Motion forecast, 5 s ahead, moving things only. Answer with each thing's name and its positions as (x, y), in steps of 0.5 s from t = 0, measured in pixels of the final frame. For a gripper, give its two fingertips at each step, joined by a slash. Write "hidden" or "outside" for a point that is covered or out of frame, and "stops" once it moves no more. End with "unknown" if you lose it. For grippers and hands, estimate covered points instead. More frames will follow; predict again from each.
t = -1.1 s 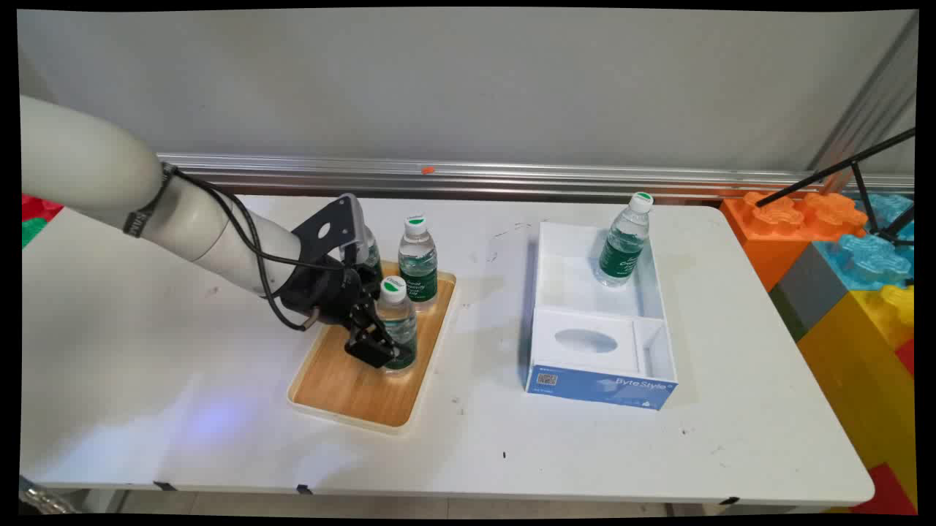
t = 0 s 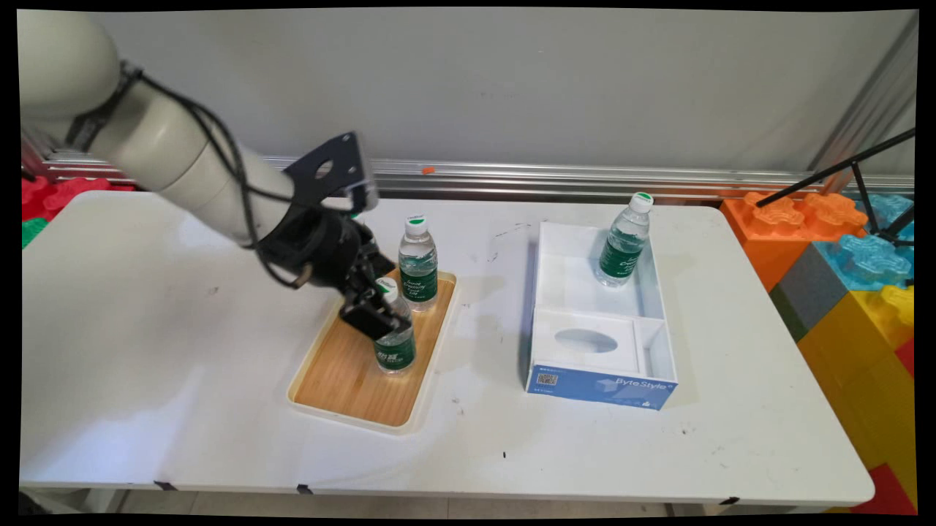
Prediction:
water bottle with green label: (624, 241) (624, 241) (624, 241) (624, 241) (624, 241) (624, 241) (623, 241) (625, 230) (631, 205) (598, 174) (512, 178)
black two-finger gripper: (408, 327)/(415, 281) (475, 277)/(473, 240) (539, 246)/(528, 218) (591, 242)/(577, 216) (625, 255)/(610, 226) (644, 262)/(628, 233) (646, 259)/(632, 234) (649, 244)/(637, 224) (662, 218)/(648, 199) (628, 189)/(617, 168) (540, 193)/(534, 165)

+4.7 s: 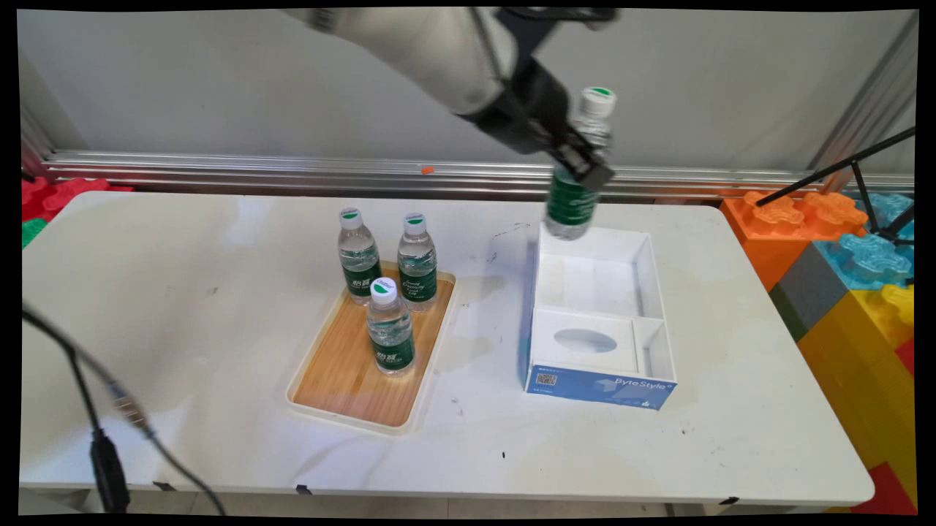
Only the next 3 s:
water bottle with green label: (579, 167) (478, 184) (365, 204) (283, 227) (285, 264) (303, 303) (317, 327)
black two-finger gripper: (608, 181)/(598, 161) (504, 199)/(500, 168) (387, 222)/(388, 185) (300, 248)/(307, 206) (298, 285)/(311, 244) (311, 323)/(326, 283) (324, 348)/(341, 309)

